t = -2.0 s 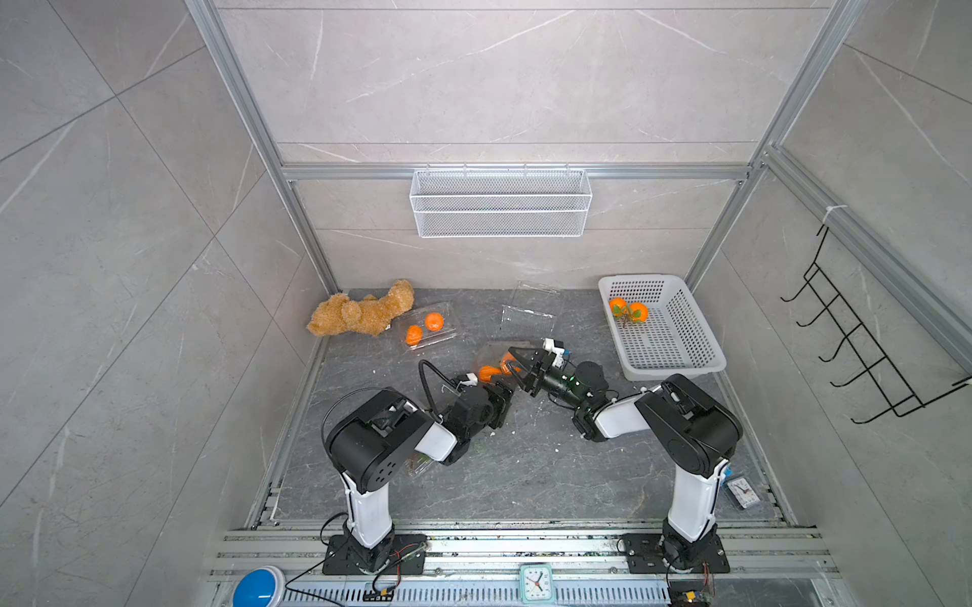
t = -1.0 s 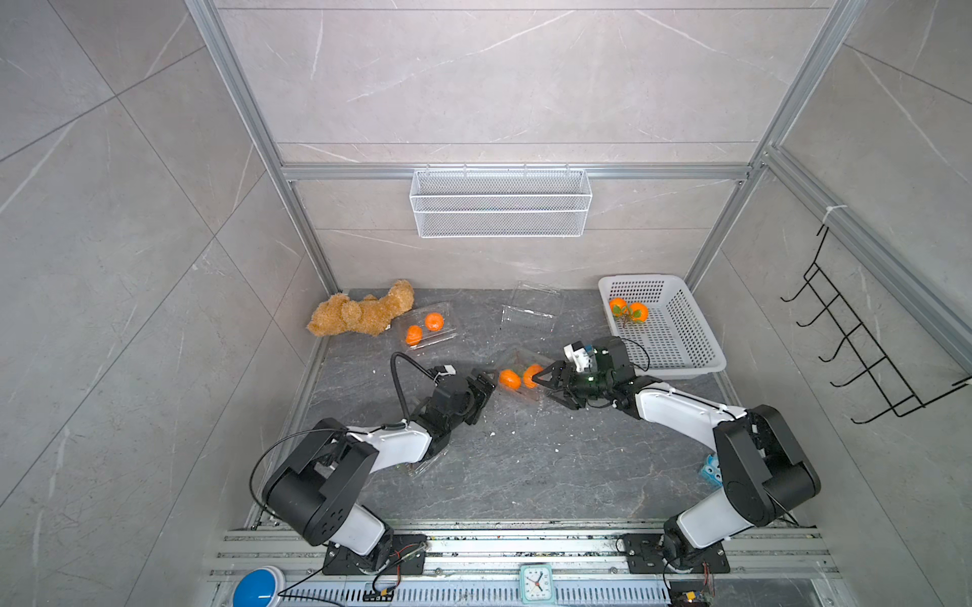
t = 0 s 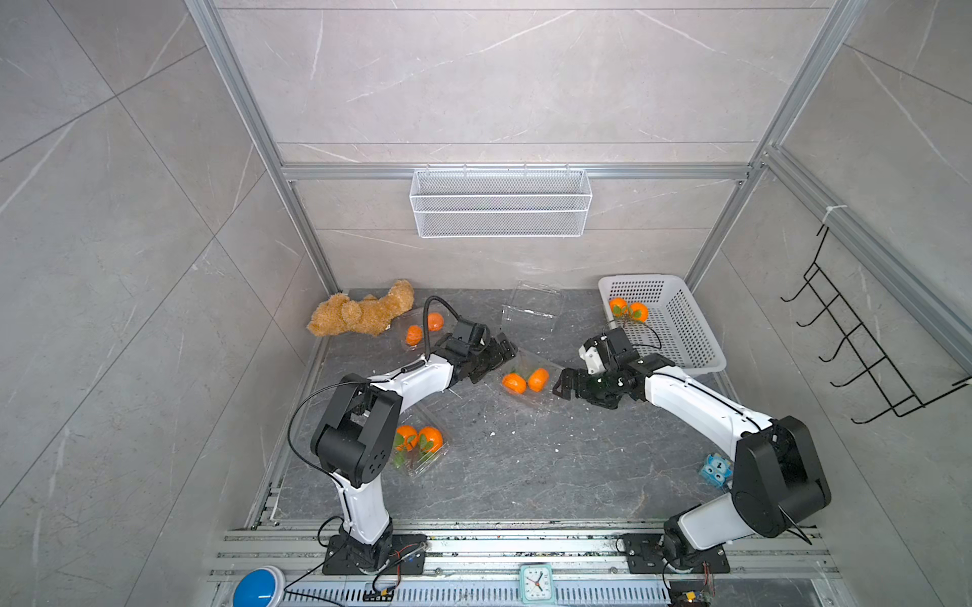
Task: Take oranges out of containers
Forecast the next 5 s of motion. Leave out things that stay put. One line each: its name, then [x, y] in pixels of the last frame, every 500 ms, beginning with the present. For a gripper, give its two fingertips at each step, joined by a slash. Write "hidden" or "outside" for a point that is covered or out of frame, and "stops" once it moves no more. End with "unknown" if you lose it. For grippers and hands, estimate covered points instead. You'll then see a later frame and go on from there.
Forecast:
pair of oranges with leaves: [525, 382] [520, 376] [514, 370] [509, 367] [507, 371] [509, 376] [523, 388] [528, 393] [529, 383] [531, 373] [531, 371]
robot's left gripper: [490, 367]/[516, 349] [498, 373]/[523, 355] [511, 401]/[536, 382] [464, 363]/[493, 344] [477, 346]/[507, 336] [482, 363]/[511, 354] [492, 386]/[522, 375] [482, 380]/[515, 369] [495, 378]/[525, 366] stops
robot's right gripper: [554, 392]/[587, 399] [540, 388]/[565, 396] [525, 358]/[551, 363] [536, 374]/[567, 380] [522, 376]/[549, 382] [518, 366]/[542, 366] [528, 359]/[558, 361] [546, 395]/[572, 411] [521, 384]/[543, 400] [529, 372]/[548, 389] [532, 365]/[543, 386]

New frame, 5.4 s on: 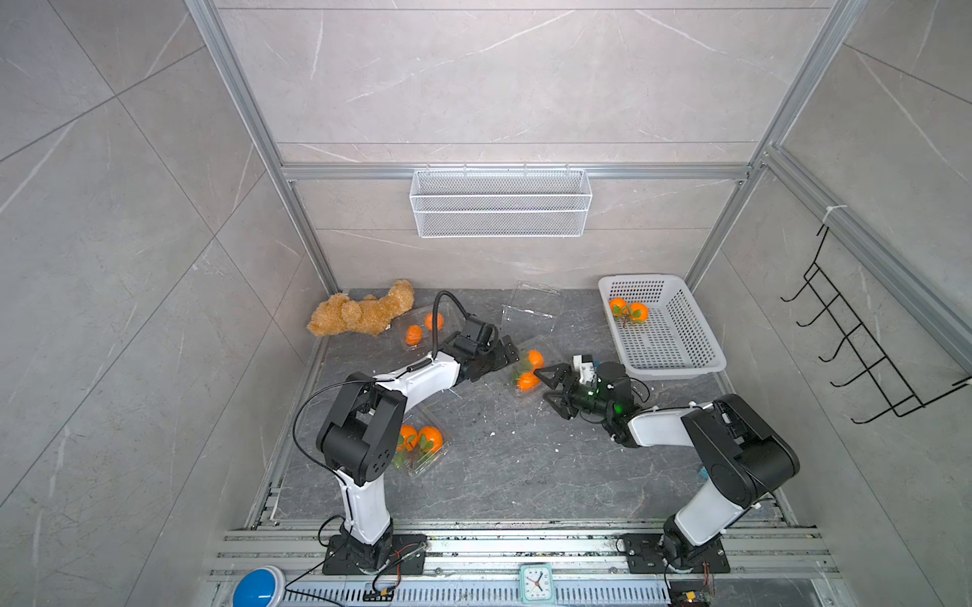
robot's left gripper: [488, 366]/[518, 352] [499, 343]/[529, 332] [501, 350]/[531, 339] [505, 349]/[534, 338] [507, 354]/[535, 341] [500, 357]/[529, 343] [478, 391]/[501, 371] [486, 394]/[502, 370] stops
robot's right gripper: [535, 372]/[543, 395] [534, 369]/[540, 391] [532, 363]/[536, 385] [530, 363]/[532, 381] [530, 367]/[531, 376] [531, 370]/[532, 377] [531, 357]/[530, 363] stops

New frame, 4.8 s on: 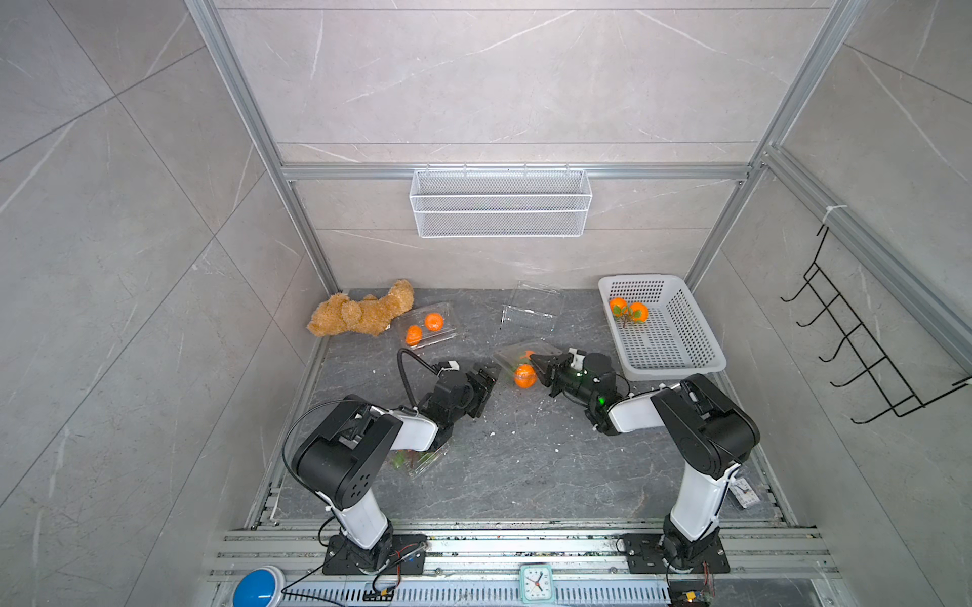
pair of oranges with leaves: [525, 369] [525, 369] [525, 366] [528, 362] [525, 365] [523, 374] [522, 384] [519, 387] [519, 387] [518, 388] [543, 366]
robot's left gripper: [489, 392]/[500, 367] [491, 391]/[502, 366] [494, 390]/[505, 365] [497, 391]/[507, 366] [503, 394]/[514, 370] [481, 387]/[492, 362] [473, 375]/[489, 349] [476, 390]/[489, 362] stops
robot's right gripper: [531, 356]/[530, 361] [531, 356]/[530, 361] [530, 355]/[529, 360] [527, 350]/[526, 357] [512, 351]/[511, 360] [515, 339]/[515, 355] [510, 329]/[529, 339] [502, 383]/[521, 380] [500, 370]/[515, 366] [504, 370]/[512, 367] [510, 367]/[512, 367]

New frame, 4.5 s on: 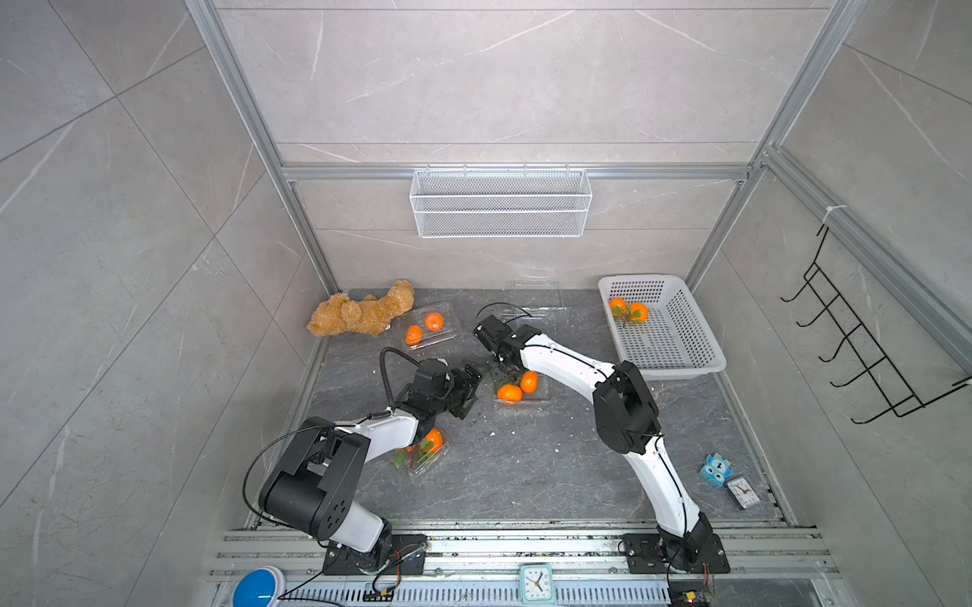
clear plastic clamshell container: [521, 379] [521, 382] [522, 384] [522, 385] [522, 385] [522, 385] [522, 385] [522, 385] [521, 385] [531, 366] [540, 353]
pair of oranges with leaves: [518, 388] [543, 366] [568, 344] [594, 329] [627, 340] [636, 346] [638, 355] stops
robot's left gripper: [477, 396]/[490, 368] [477, 395]/[490, 367] [479, 383]/[494, 356] [517, 335]/[538, 313] [555, 334]/[579, 315] [559, 340]/[583, 321] [532, 340]/[557, 320] [486, 346]/[511, 325] [482, 380]/[506, 358] [505, 386]/[529, 365] [517, 366]/[539, 345]
robot's right gripper: [504, 370]/[512, 367] [510, 367]/[512, 367] [511, 340]/[513, 340] [601, 298]/[604, 299] [646, 317]/[648, 318] [637, 322]/[642, 324] [628, 300]/[655, 314] [557, 360]/[588, 367] [544, 395]/[559, 397] [560, 377]/[563, 377] [572, 365]/[575, 365]

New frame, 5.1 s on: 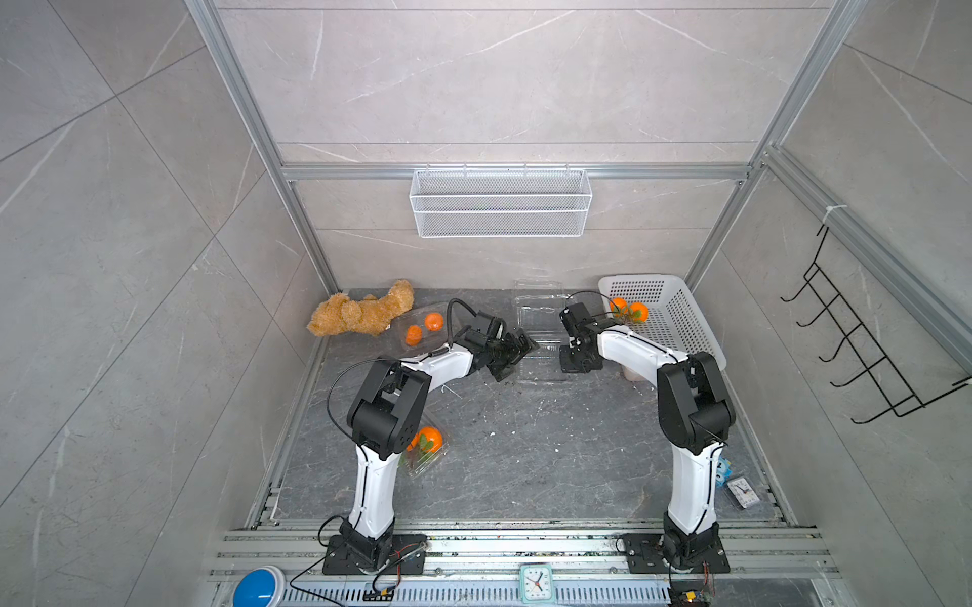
clear plastic clamshell container: [415, 437] [415, 437] [415, 437] [415, 437] [415, 437] [428, 434] [454, 427] [487, 416] [509, 406] [508, 401] [478, 379]
pair of oranges with leaves: [416, 442] [416, 442] [416, 442] [416, 442] [416, 442] [430, 439] [456, 431] [488, 418] [511, 409] [510, 406] [478, 383]
robot's left gripper: [517, 368]/[539, 347] [520, 363]/[543, 342] [509, 374]/[534, 354] [475, 370]/[506, 353] [364, 396]/[398, 370] [381, 454]/[407, 420] [430, 443]/[456, 412] [469, 435]/[494, 406] [493, 420]/[516, 392] [441, 409]/[465, 382] [434, 401]/[458, 374]
robot's right gripper: [574, 367]/[576, 367] [573, 368]/[586, 368] [569, 365]/[600, 365] [557, 356]/[593, 359] [486, 391]/[521, 386] [464, 415]/[498, 406] [473, 406]/[507, 401] [501, 372]/[535, 374] [534, 370]/[568, 378] [525, 413]/[560, 424] [483, 384]/[514, 395]

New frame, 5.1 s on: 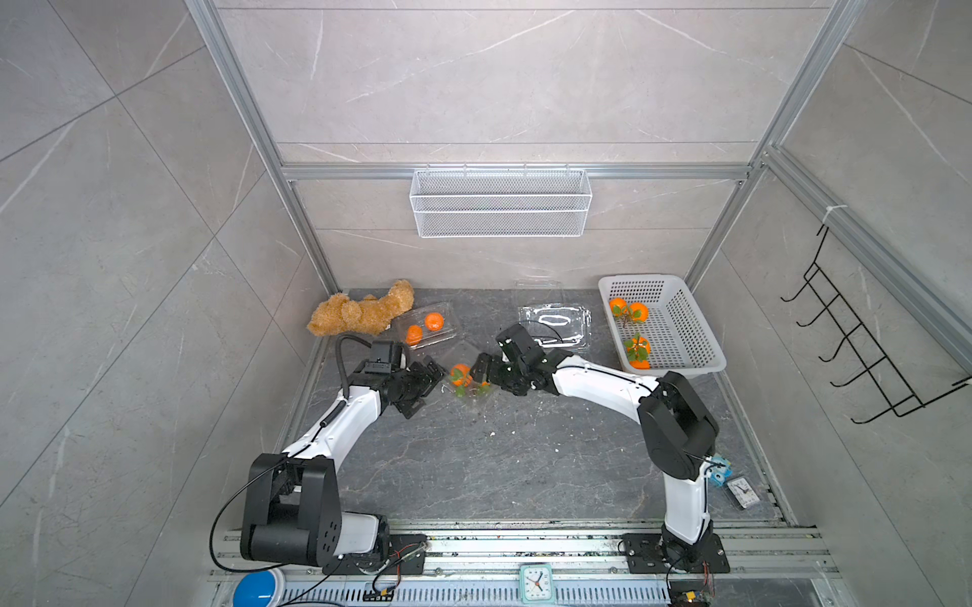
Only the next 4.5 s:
robot's left gripper: [426, 401]/[449, 374] [412, 369]/[438, 345] [432, 363]/[458, 344] [438, 384]/[463, 364] [427, 347]/[457, 331] [437, 354]/[466, 341] [434, 371]/[465, 356] [436, 370]/[466, 355] [442, 367]/[470, 350] [444, 367]/[471, 349]
robot's right gripper: [472, 373]/[503, 383] [471, 378]/[502, 385] [469, 368]/[495, 376] [478, 370]/[503, 376] [480, 354]/[503, 360] [480, 357]/[499, 362] [485, 373]/[506, 378] [487, 359]/[507, 368] [488, 353]/[503, 365] [490, 348]/[500, 362]

